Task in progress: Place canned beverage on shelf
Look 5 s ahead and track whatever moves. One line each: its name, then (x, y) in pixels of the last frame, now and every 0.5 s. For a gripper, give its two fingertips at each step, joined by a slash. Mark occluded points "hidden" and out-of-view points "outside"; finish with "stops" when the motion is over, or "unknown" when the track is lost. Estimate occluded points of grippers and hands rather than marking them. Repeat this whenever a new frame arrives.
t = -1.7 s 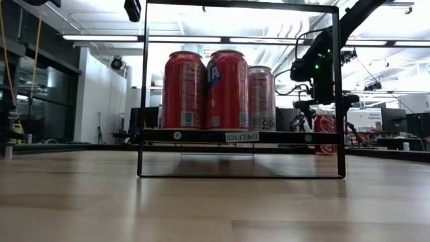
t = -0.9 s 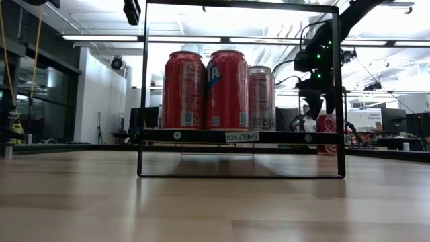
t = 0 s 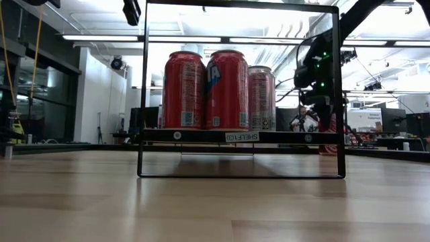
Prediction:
red Coca-Cola can: (329, 134) (327, 133) (319, 133) (314, 133) (312, 133) stops
robot's right gripper: (326, 130)/(336, 129) (324, 129)/(343, 129) (309, 129)/(330, 128) (303, 129)/(326, 127) (299, 129)/(326, 127) (295, 124)/(321, 124) (307, 106)/(311, 109) (314, 103)/(304, 109) (313, 104)/(299, 110) (317, 108)/(300, 115) (317, 117)/(300, 123)

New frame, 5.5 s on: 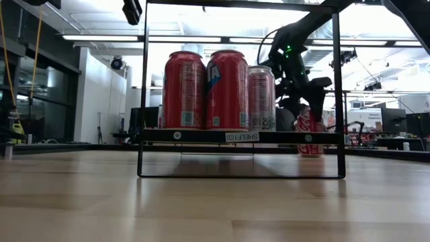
red Coca-Cola can: (310, 132) (309, 132) (306, 133) (302, 133) (299, 133) stops
robot's right gripper: (317, 122)/(304, 127) (303, 124)/(308, 126) (301, 123)/(304, 128) (302, 123)/(302, 128) (295, 124)/(297, 129) (294, 125)/(296, 130) (299, 114)/(297, 121) (285, 83)/(290, 99) (289, 79)/(292, 92) (296, 85)/(288, 91) (295, 98)/(289, 102)

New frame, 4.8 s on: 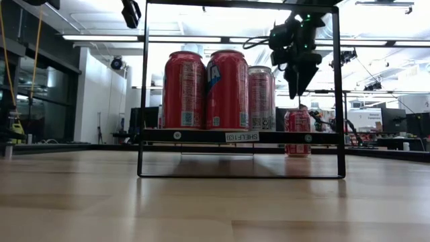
red Coca-Cola can: (298, 133) (298, 133) (297, 133) (300, 131) (303, 128) (299, 100) (277, 56) (256, 51) (252, 58) (247, 58) (245, 60)
robot's left gripper: outside outside outside outside outside outside outside outside outside (180, 21)/(182, 13) (183, 23)/(186, 13)
robot's right gripper: (298, 95)/(291, 100) (300, 103)/(293, 108) (298, 107)/(290, 108) (303, 117)/(292, 119) (303, 127)/(292, 129) (310, 101)/(302, 106) (276, 37)/(279, 41) (250, 48)/(255, 54) (249, 54)/(254, 59) (244, 51)/(249, 58) (242, 59)/(248, 65)

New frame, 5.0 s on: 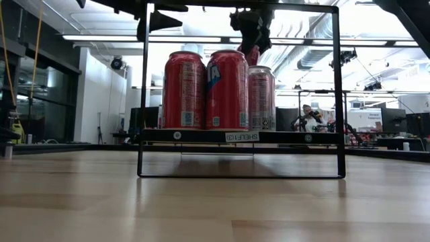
red Coca-Cola can: (245, 61) (238, 48) (232, 37) (221, 30) (218, 29) (218, 29) (208, 30) (192, 37) (186, 51) (190, 57) (194, 63)
robot's left gripper: (183, 23)/(186, 13) (189, 8)/outside (202, 25)/(208, 12) (212, 26)/(213, 9) (219, 27)/(219, 11) (218, 24)/(218, 18) (215, 29)/(215, 24) (186, 25)/(186, 19) (183, 54)/(184, 48) (188, 62)/(190, 57) (192, 66)/(194, 61)
robot's right gripper: (242, 59)/(248, 66) (235, 39)/(240, 48) (233, 32)/(235, 41) (225, 17)/(222, 29) (223, 14)/(219, 24) (222, 13)/(218, 23) (222, 18)/(219, 26) (236, 3)/(237, 15) outside/(240, 13) stops

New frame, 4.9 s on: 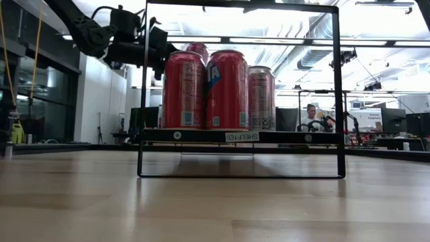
tall silver can: hidden hidden hidden (157, 105) (122, 129) (100, 144) stops
robot's right gripper: outside/(241, 13) outside/(241, 13) outside/(239, 13) (204, 17)/(217, 34) (206, 27)/(216, 37) (204, 44)/(205, 44) (200, 50)/(200, 50) stops

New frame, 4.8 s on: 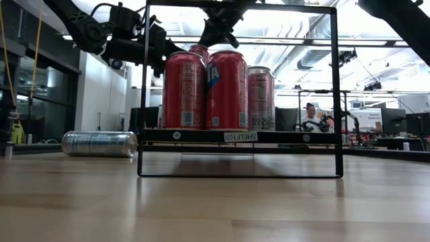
robot's left gripper: (189, 67)/(193, 58) (189, 67)/(193, 58) (190, 69)/(193, 58) (181, 61)/(184, 52) (165, 66)/(170, 60) (176, 72)/(176, 72) (179, 70)/(179, 70) (181, 80)/(181, 80) (181, 80)/(181, 80) (178, 80)/(178, 80) (161, 61)/(161, 61)
robot's right gripper: (197, 49)/(197, 49) (197, 49)/(197, 49) (197, 49)/(197, 49) (196, 49)/(196, 49) (196, 49)/(196, 49) (196, 49)/(196, 49) (197, 48)/(197, 48) (196, 48)/(196, 48) (194, 44)/(194, 44) (195, 36)/(195, 36) (206, 23)/(206, 23)

